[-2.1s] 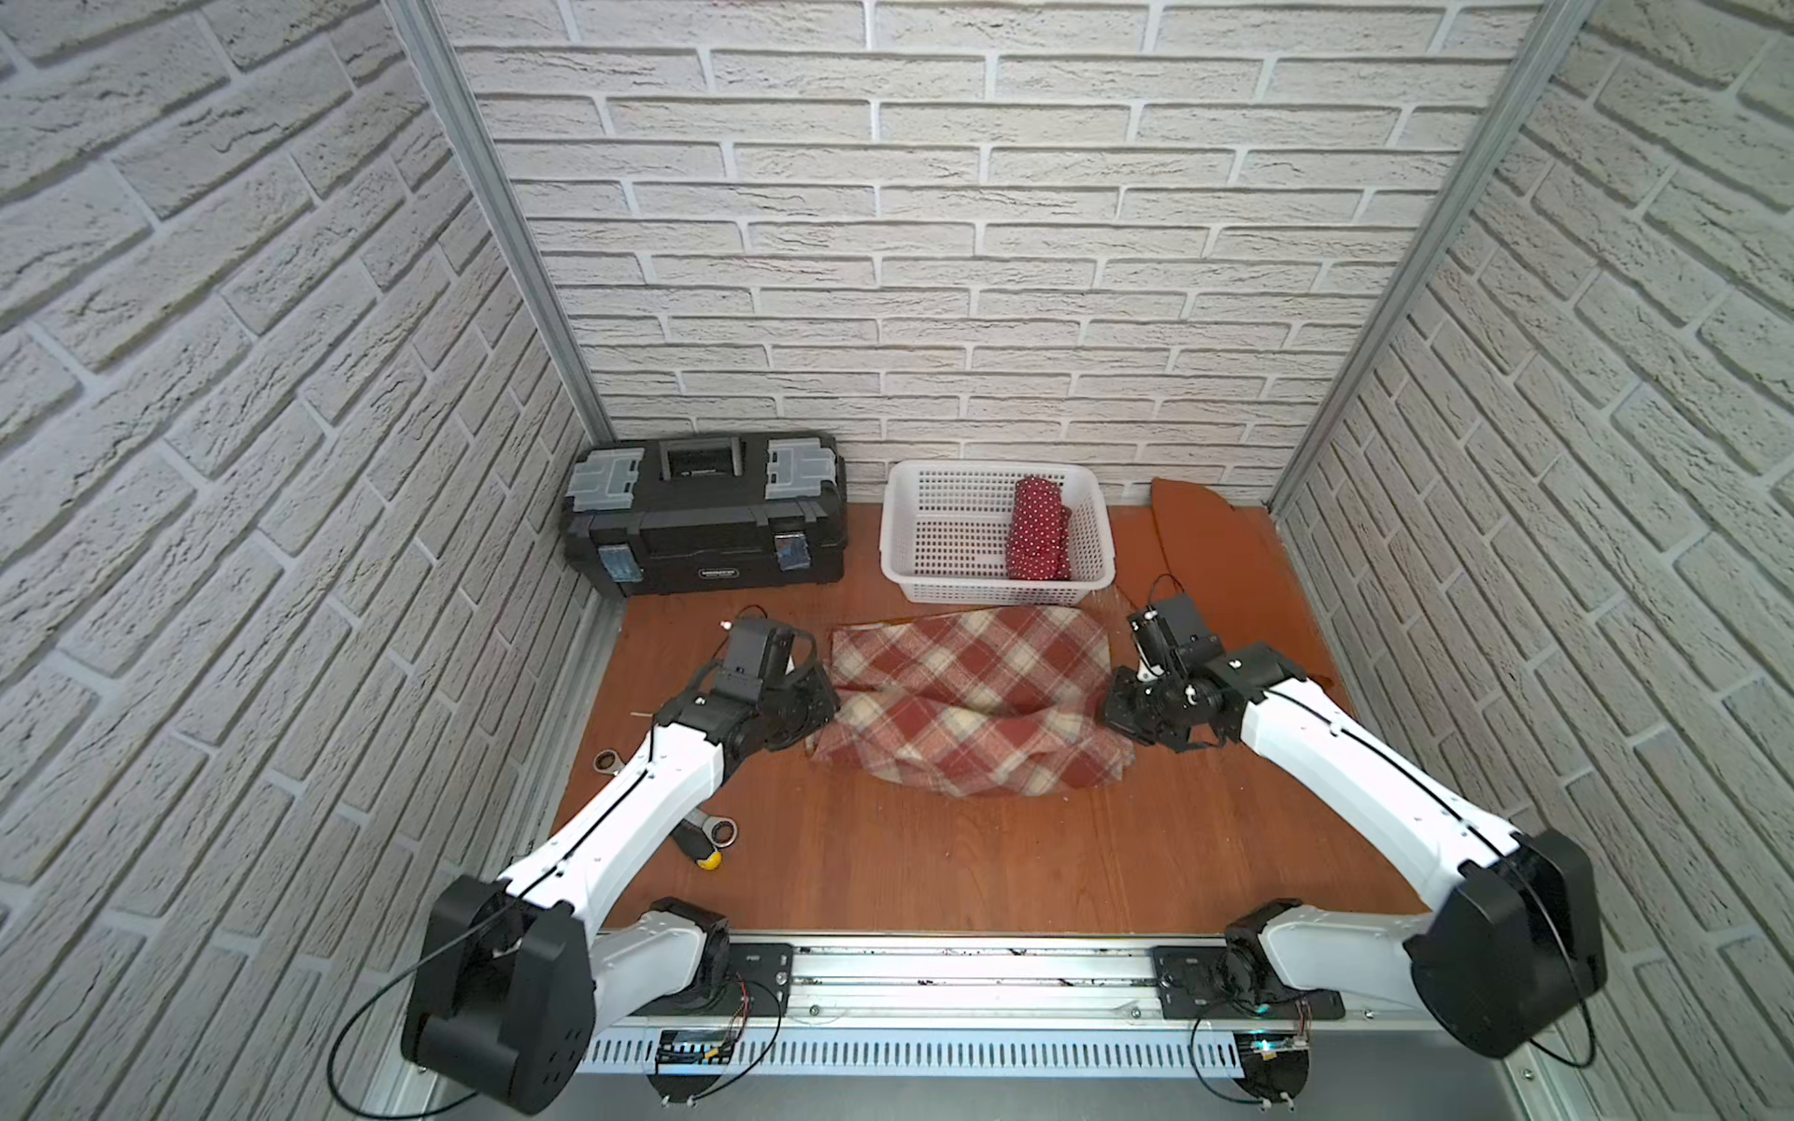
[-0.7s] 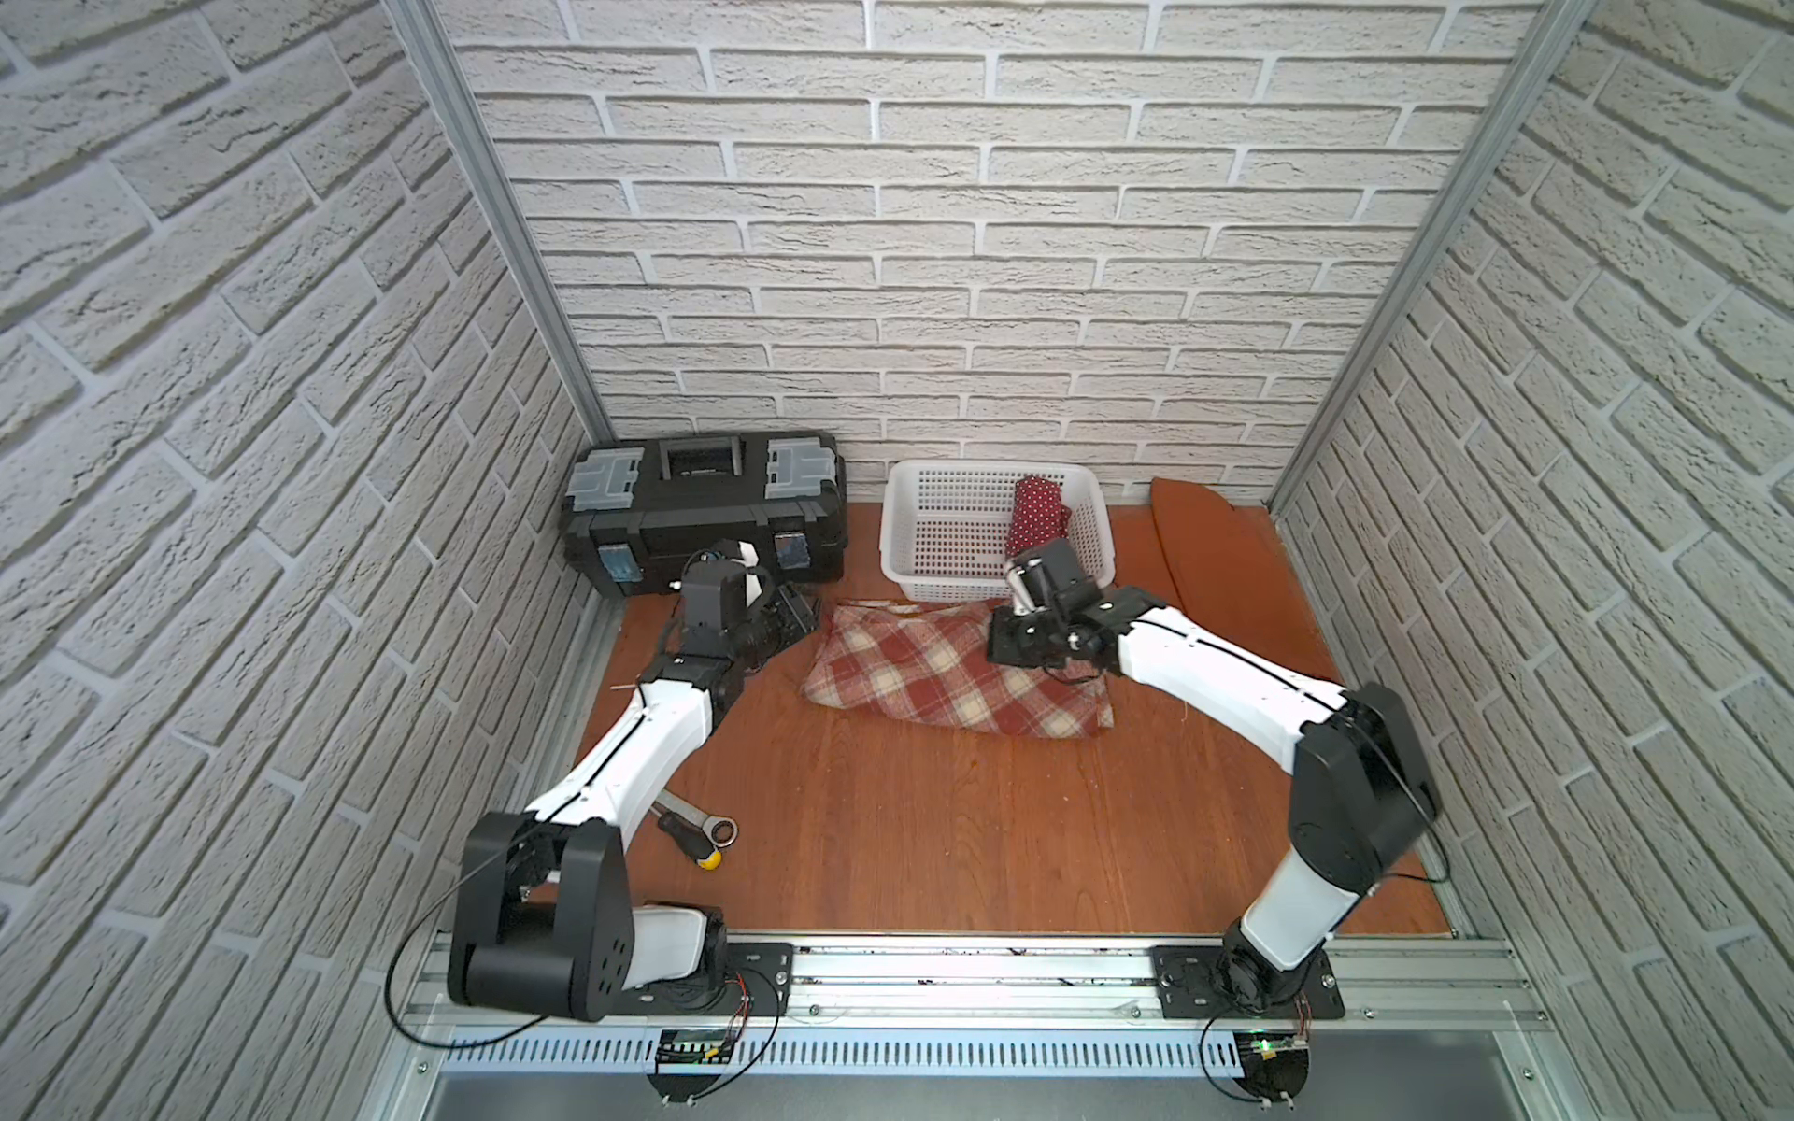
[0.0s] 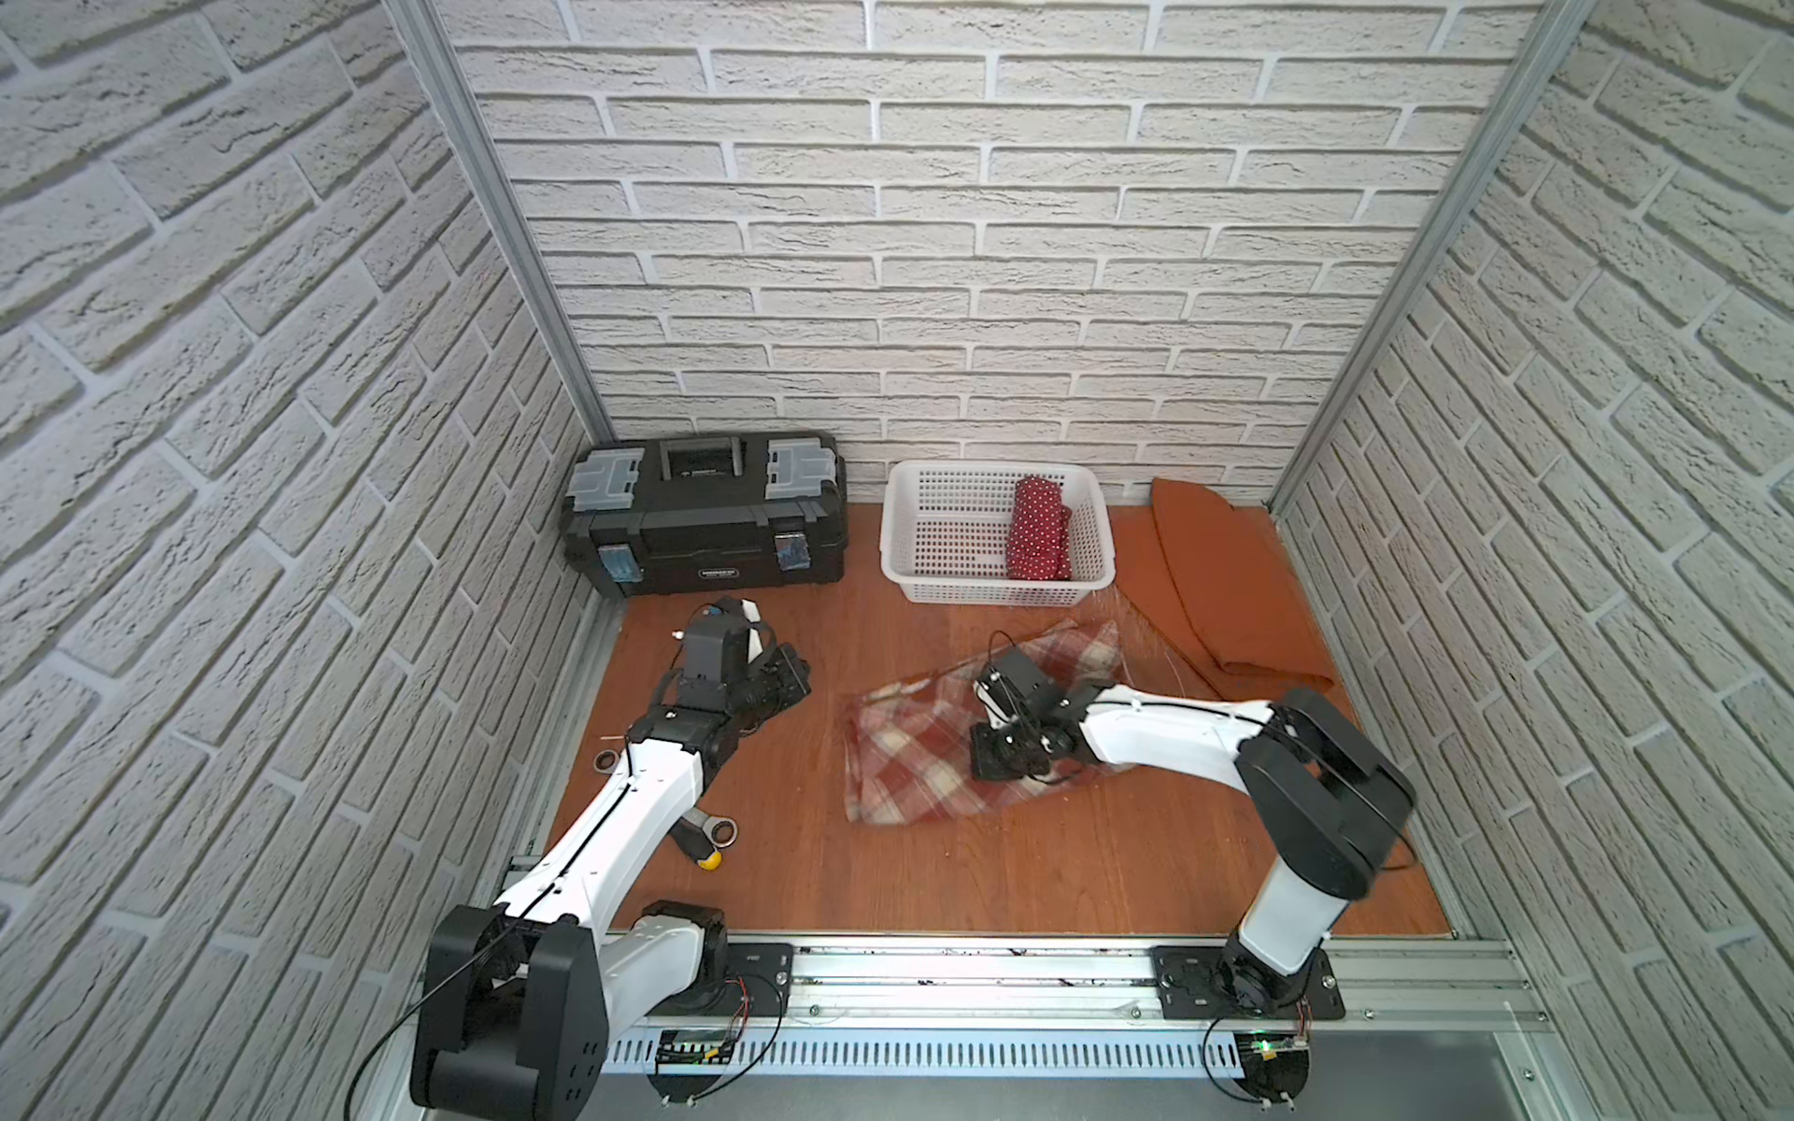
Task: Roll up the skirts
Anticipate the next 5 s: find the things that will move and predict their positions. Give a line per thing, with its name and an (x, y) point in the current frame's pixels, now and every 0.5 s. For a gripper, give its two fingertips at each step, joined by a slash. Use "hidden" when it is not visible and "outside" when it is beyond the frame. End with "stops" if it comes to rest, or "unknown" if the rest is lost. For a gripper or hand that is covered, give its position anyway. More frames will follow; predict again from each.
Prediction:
red plaid skirt: (981, 731) (1032, 790) (1042, 793) (1028, 779) (1062, 747) (1074, 751) (1073, 754) (1071, 754) (1061, 754) stops
robot's left gripper: (809, 669)/(810, 668) (908, 758)/(930, 757) (989, 807)/(990, 807) (929, 781)/(930, 781) (1003, 812)/(1004, 812) (1055, 856)/(1056, 856) (967, 797)/(1012, 810) (981, 802)/(1036, 821) (996, 820)/(1000, 821) (963, 820)/(1016, 829) (991, 840)/(993, 841)
robot's right gripper: (974, 769)/(975, 769) (1079, 751)/(1094, 750) (1054, 736)/(1055, 736) (1059, 730)/(1060, 730) (1056, 691)/(1058, 691) (1065, 688)/(1066, 688) (1084, 690)/(1096, 691) (1122, 771)/(1148, 774) (1122, 795)/(1138, 797) (1115, 788)/(1121, 790) (1113, 786)/(1120, 788)

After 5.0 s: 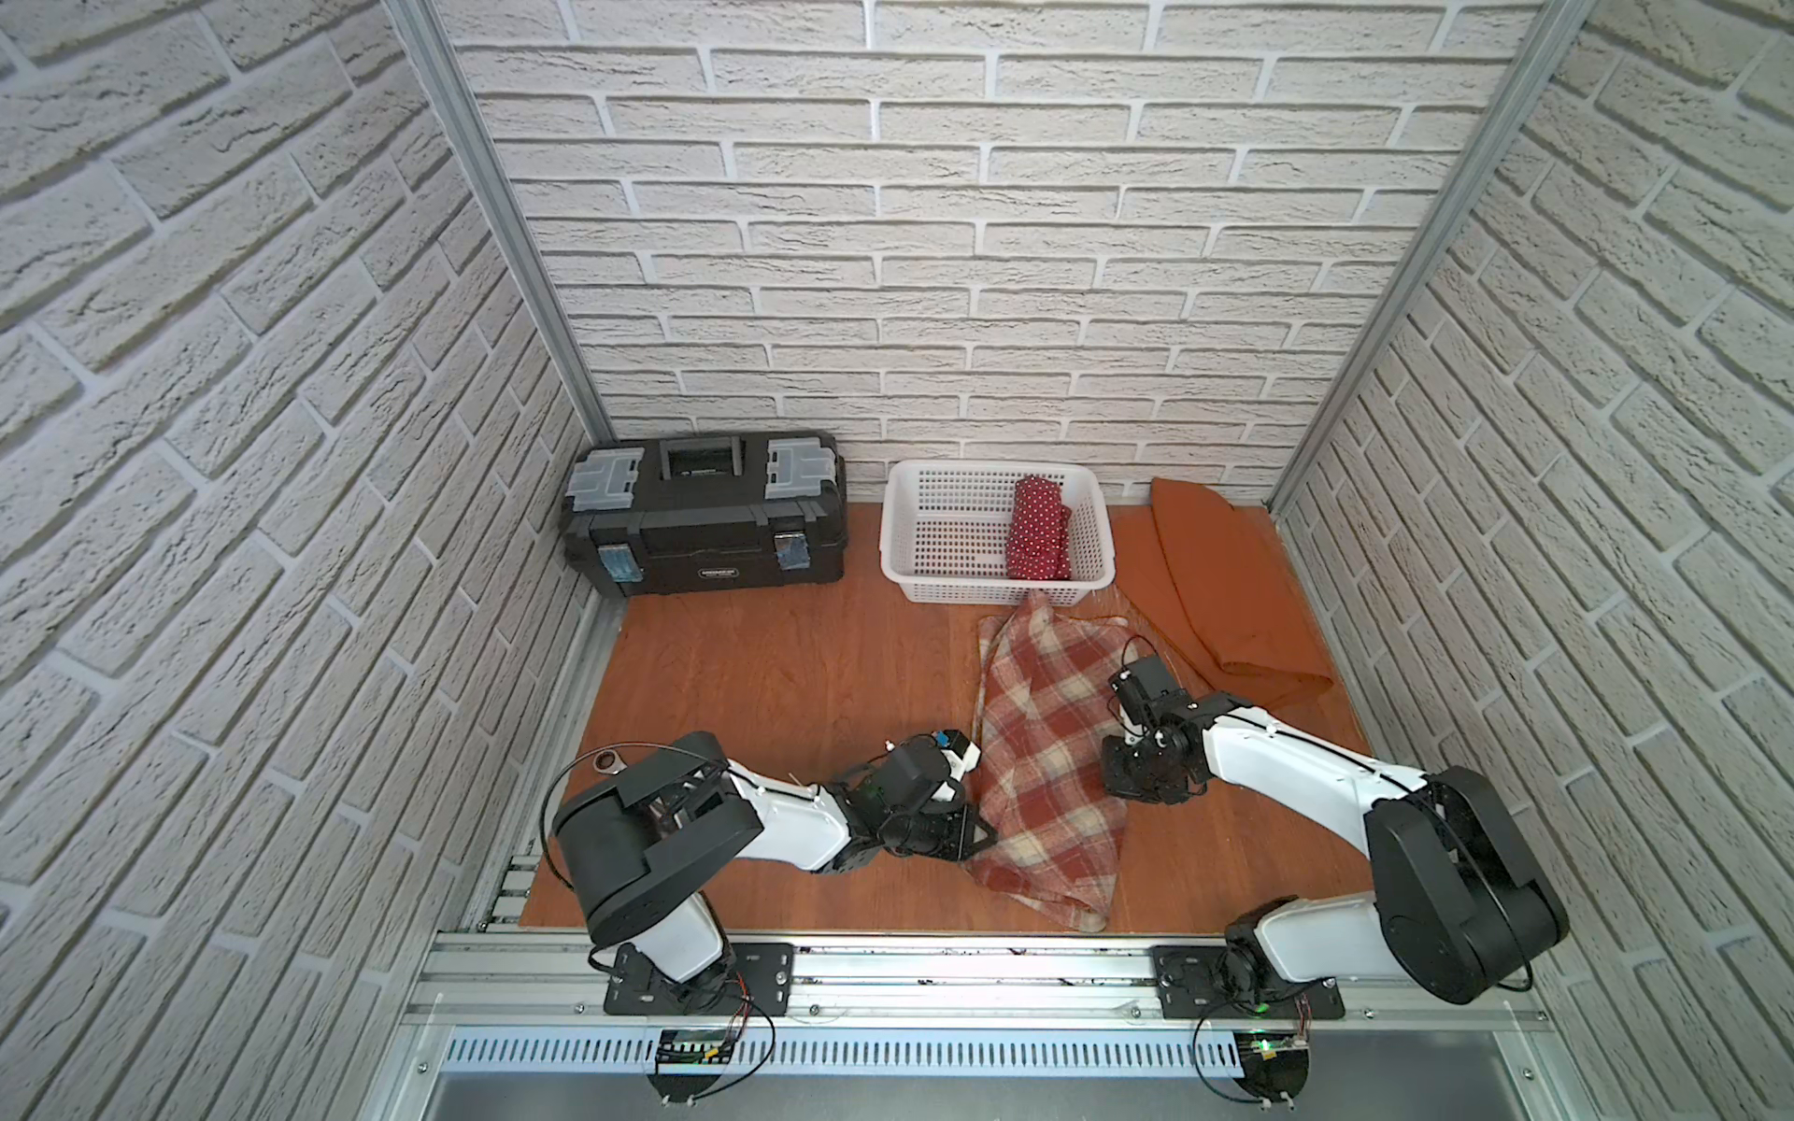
red plaid skirt: (1051, 754) (1046, 754) (1049, 737) (1047, 729) (1039, 730) (1029, 736) (1024, 742) (1016, 743) (1014, 735) (1018, 723) (1018, 721)
robot's left gripper: (990, 841)/(993, 841) (979, 830)/(983, 830) (984, 807)/(987, 804) (982, 798)/(985, 794) (960, 815)/(963, 811) (951, 810)/(954, 806) (918, 823)/(950, 778) (844, 796)/(889, 758) (848, 807)/(893, 771) (855, 809)/(901, 778) (893, 810)/(938, 796)
robot's right gripper: (1113, 786)/(1120, 788) (1095, 777)/(1127, 779) (1036, 870)/(1084, 827) (991, 891)/(1042, 828) (1000, 867)/(1048, 823) (1005, 864)/(1026, 842) (1003, 866)/(1005, 862) (971, 905)/(973, 900) (973, 869)/(976, 865) (989, 816)/(991, 813) (991, 783)/(997, 780)

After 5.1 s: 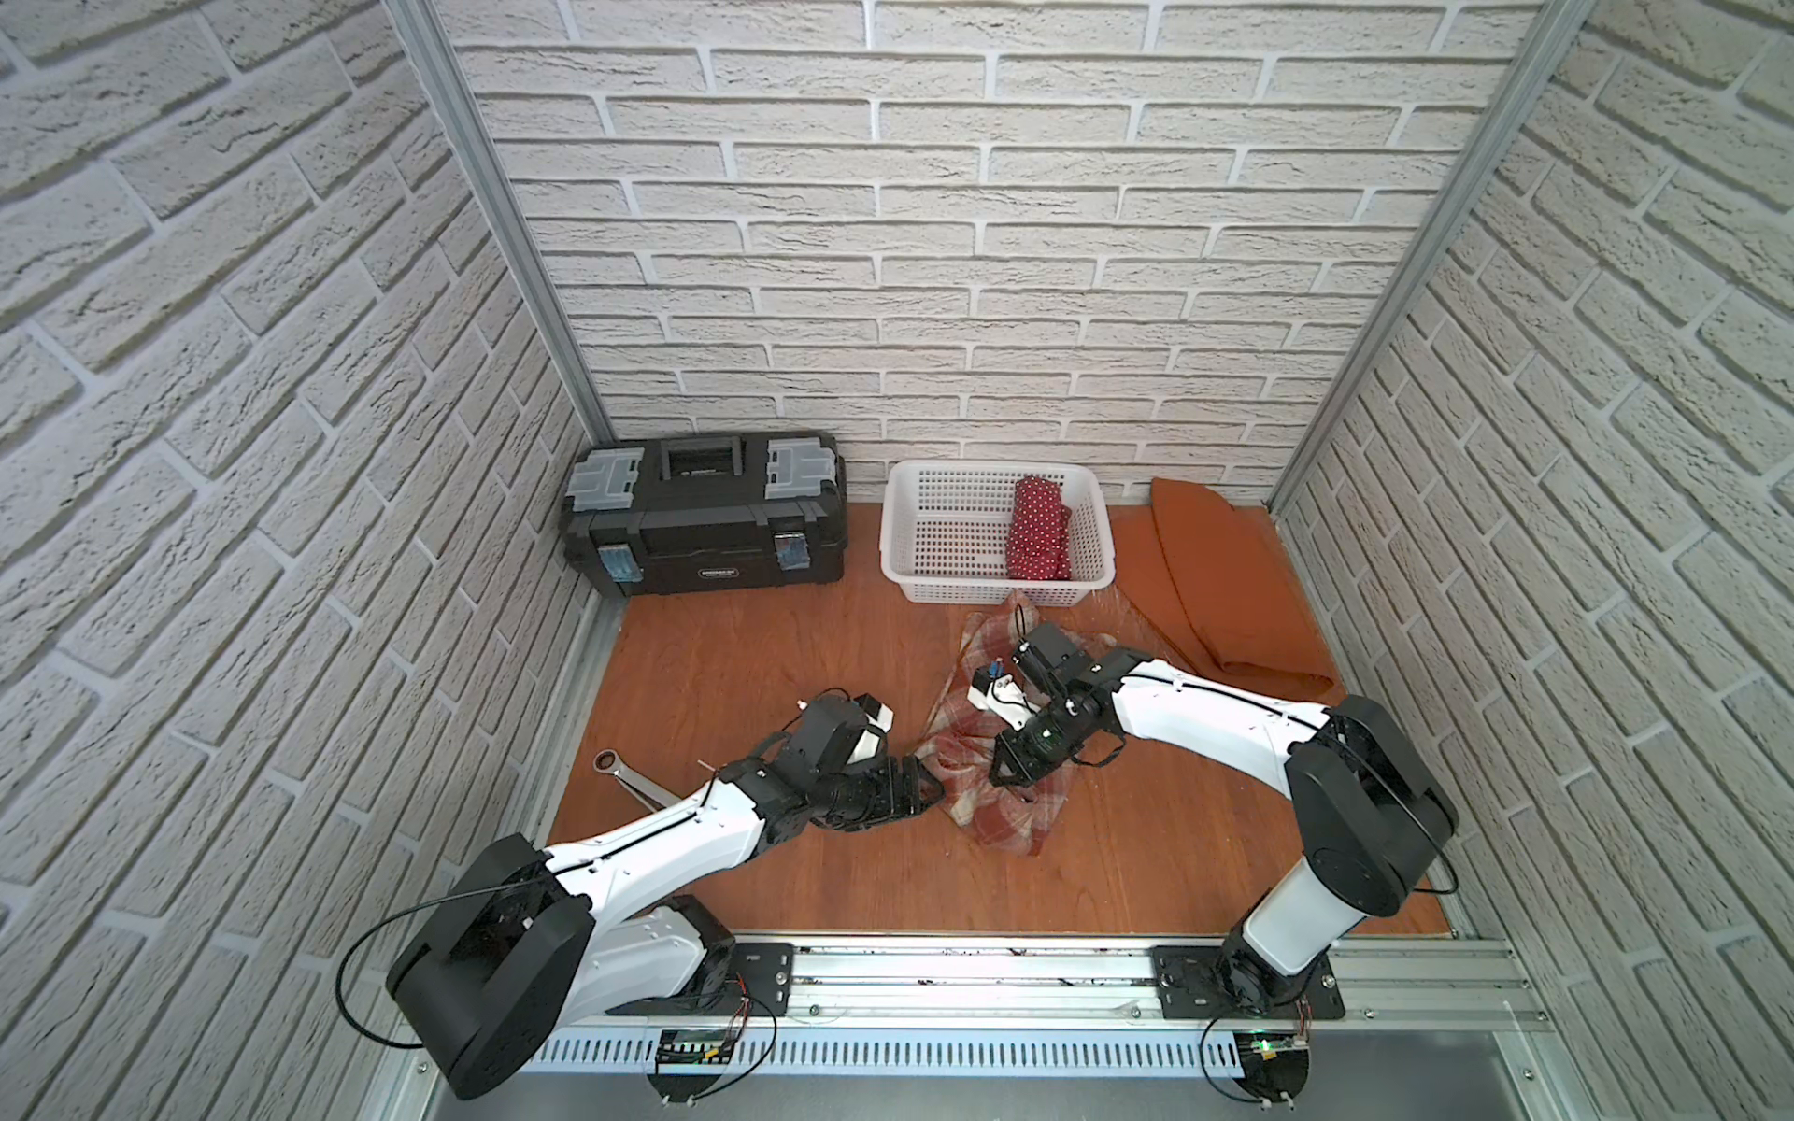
red plaid skirt: (1018, 720) (1022, 717) (1026, 715) (1028, 709) (1029, 706) (1021, 706) (1020, 706) (1023, 706) (1031, 706) (1032, 709) (999, 751)
robot's left gripper: (900, 806)/(944, 793) (962, 769)/(963, 769) (970, 756)/(971, 756) (980, 736)/(981, 736) (982, 736)/(983, 736) (954, 719)/(955, 718) (893, 729)/(934, 719) (897, 764)/(942, 747) (952, 745)/(962, 738) (957, 737)/(964, 734) (916, 789)/(925, 787)
robot's right gripper: (992, 779)/(1000, 775) (1004, 765)/(1013, 760) (1004, 763)/(1013, 758) (1030, 731)/(1054, 718) (1023, 777)/(1024, 776) (1027, 781)/(1029, 781) (1026, 780)/(1028, 779) (1026, 779)/(1027, 779) (1028, 779)/(1030, 778) (1037, 787)/(1049, 784) (1011, 852)/(1042, 820)

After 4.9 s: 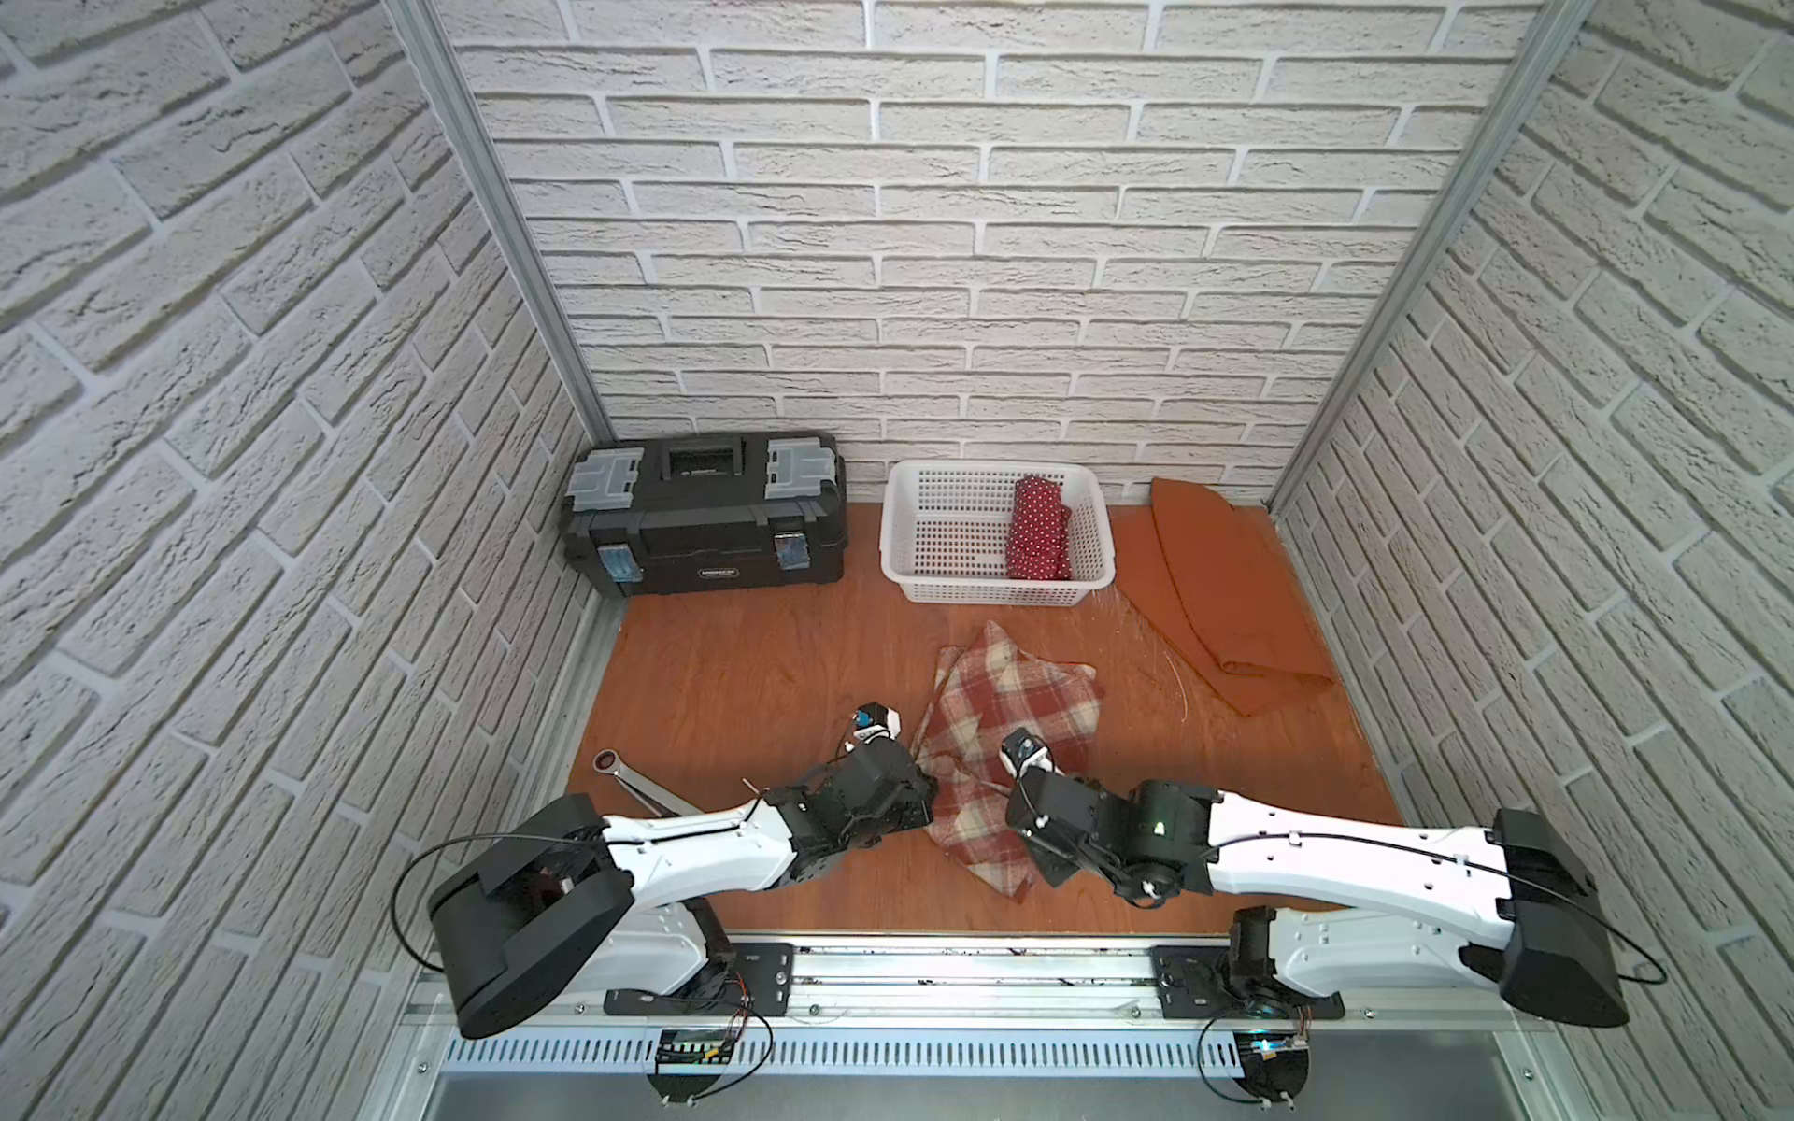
red plaid skirt: (1001, 751) (987, 751) (973, 749) (960, 745) (956, 751) (944, 779) (943, 765) (946, 756) (954, 753) stops
robot's left gripper: (924, 787)/(933, 784) (898, 797)/(907, 794) (891, 803)/(899, 800) (883, 794)/(891, 791) (778, 767)/(835, 732) (764, 776)/(819, 738) (796, 773)/(850, 741) (815, 762)/(867, 733) (842, 771)/(898, 747) (861, 748)/(915, 724) (888, 723)/(928, 708)
robot's right gripper: (1019, 832)/(1051, 807) (945, 920)/(971, 860) (941, 875)/(964, 829) (948, 841)/(951, 835) (960, 857)/(964, 850) (938, 891)/(943, 884) (922, 836)/(927, 836) (940, 807)/(944, 808) (956, 796)/(965, 795) (972, 784)/(984, 780) (973, 785)/(985, 781)

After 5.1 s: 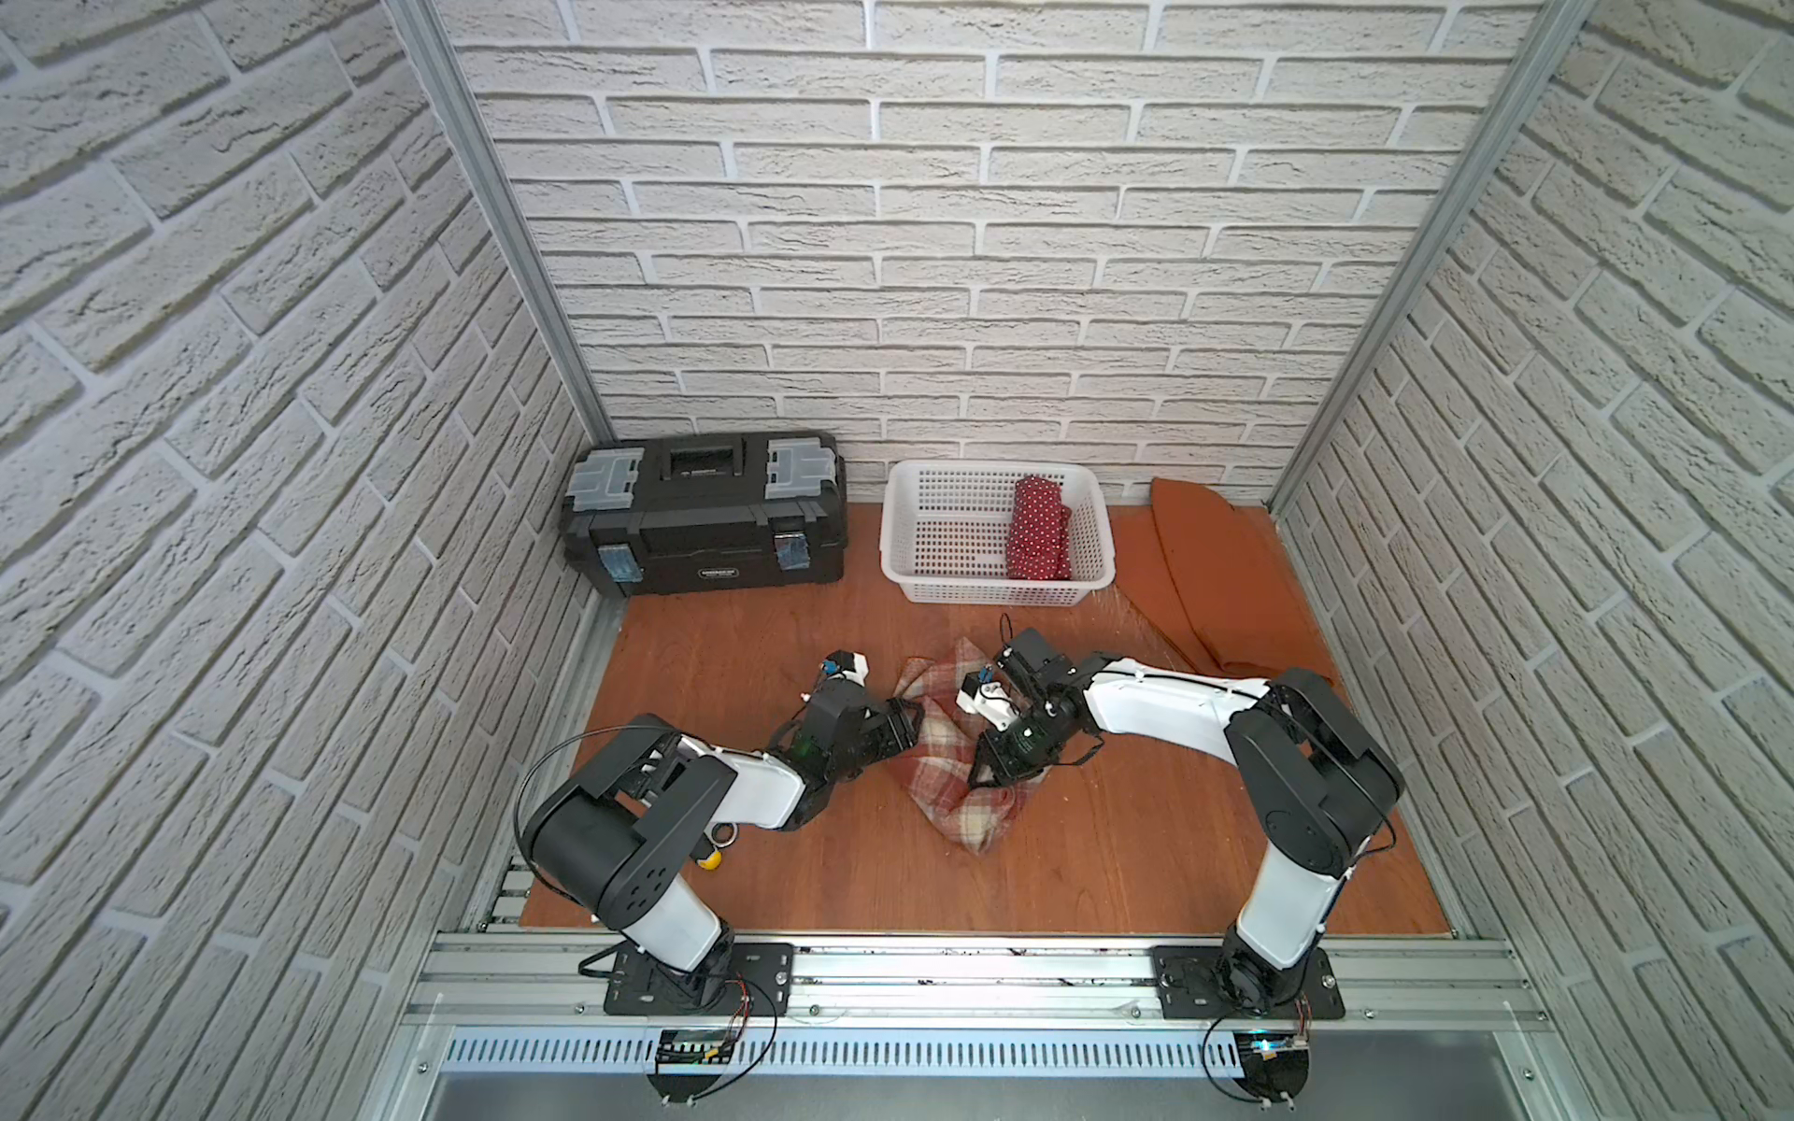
red plaid skirt: (961, 745) (964, 757) (968, 775) (969, 769) (974, 764) (976, 762) (962, 777) (938, 793) (936, 785) (944, 775) (956, 767)
robot's left gripper: (893, 726)/(924, 714) (909, 738)/(915, 737) (908, 760)/(913, 759) (904, 763)/(910, 762) (904, 764)/(910, 763) (873, 764)/(917, 752) (767, 734)/(822, 699) (800, 756)/(855, 727) (814, 756)/(867, 729) (836, 760)/(890, 737) (842, 762)/(898, 739)
robot's right gripper: (973, 785)/(985, 781) (996, 780)/(1022, 768) (982, 839)/(1011, 797) (947, 878)/(973, 824) (980, 836)/(994, 813) (995, 835)/(1002, 823) (970, 876)/(979, 861) (926, 857)/(936, 851) (939, 822)/(955, 816) (945, 810)/(962, 805) (959, 791)/(981, 782)

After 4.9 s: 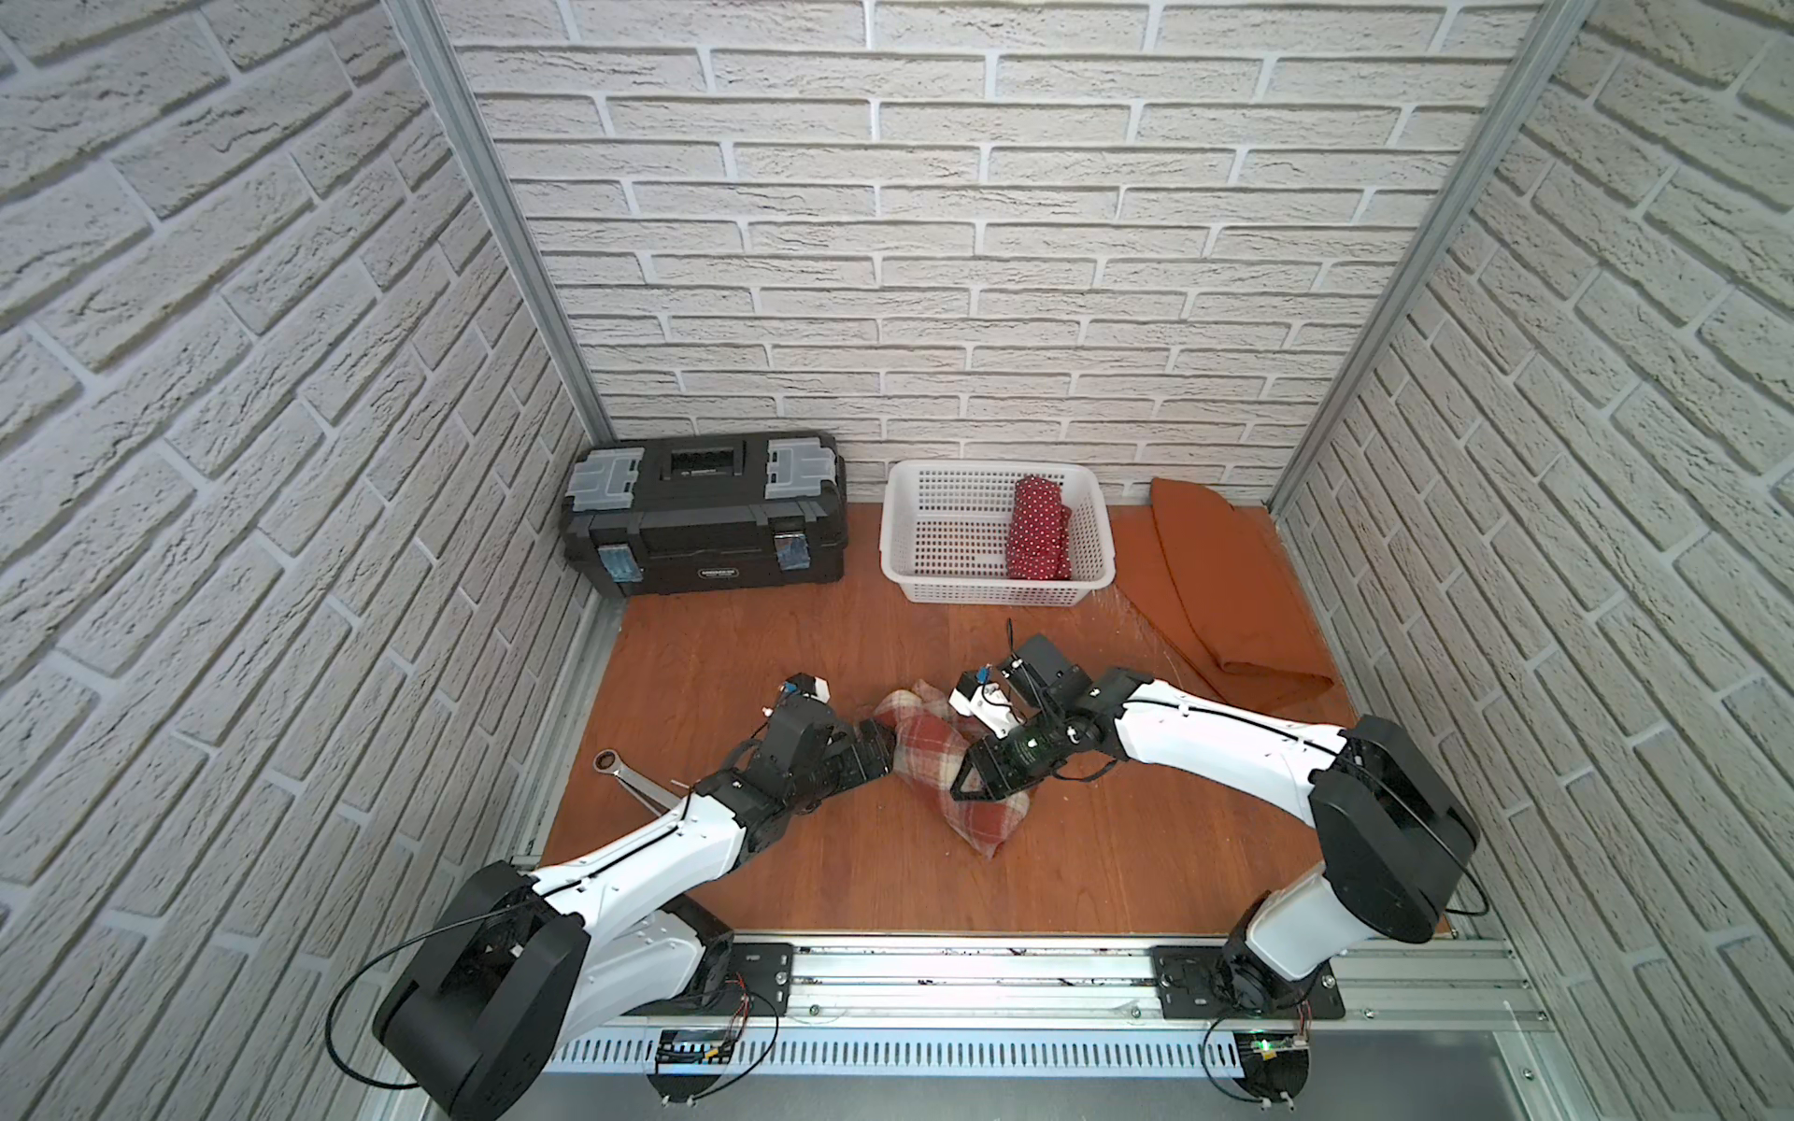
red plaid skirt: (953, 768) (970, 762) (981, 759) (987, 748) (995, 737) (995, 729) (993, 724) (991, 722) (990, 708) (990, 677) (990, 653)
robot's left gripper: (841, 761)/(896, 739) (852, 757)/(907, 736) (862, 753)/(917, 733) (870, 747)/(925, 728) (882, 734)/(937, 718) (910, 762)/(966, 748) (940, 729)/(985, 705) (955, 708)/(970, 700) (962, 700)/(970, 695) (982, 665)/(989, 662) (981, 595)/(986, 594)
robot's right gripper: (954, 794)/(976, 785) (976, 784)/(1000, 772) (986, 768)/(1010, 755) (994, 746)/(1018, 734) (1005, 723)/(1027, 716) (1005, 713)/(1026, 709) (1005, 716)/(1024, 714) (1004, 717)/(1021, 716) (1013, 718)/(1036, 717) (1102, 628)/(1134, 634) (1087, 547)/(1113, 555)

